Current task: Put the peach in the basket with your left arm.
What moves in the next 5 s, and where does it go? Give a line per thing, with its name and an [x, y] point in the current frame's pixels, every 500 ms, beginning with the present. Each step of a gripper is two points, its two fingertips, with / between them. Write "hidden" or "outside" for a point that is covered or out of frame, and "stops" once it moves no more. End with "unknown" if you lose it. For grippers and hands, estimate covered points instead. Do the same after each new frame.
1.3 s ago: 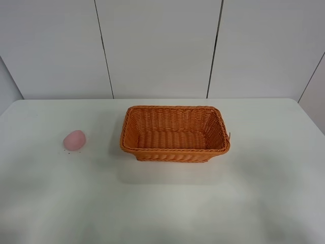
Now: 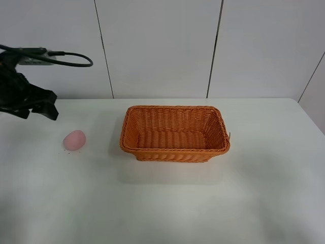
pink peach: [75, 140] [75, 140] [74, 140] [71, 123] [94, 100] [161, 114] [174, 142] stops
black robot gripper: [25, 118]/[55, 120] [60, 129]/[82, 130] [67, 138]/[85, 141] [66, 120]/[73, 124] [90, 96]/[96, 100] [158, 111]/[164, 115] [172, 140]/[177, 144] [154, 119]/[167, 124] [136, 98]/[157, 105] [106, 90]/[130, 94] [67, 91]/[92, 91]

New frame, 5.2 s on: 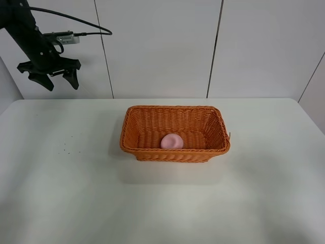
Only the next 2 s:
black robot gripper: [51, 91]/[77, 89] [9, 107]/[43, 106] outside outside outside

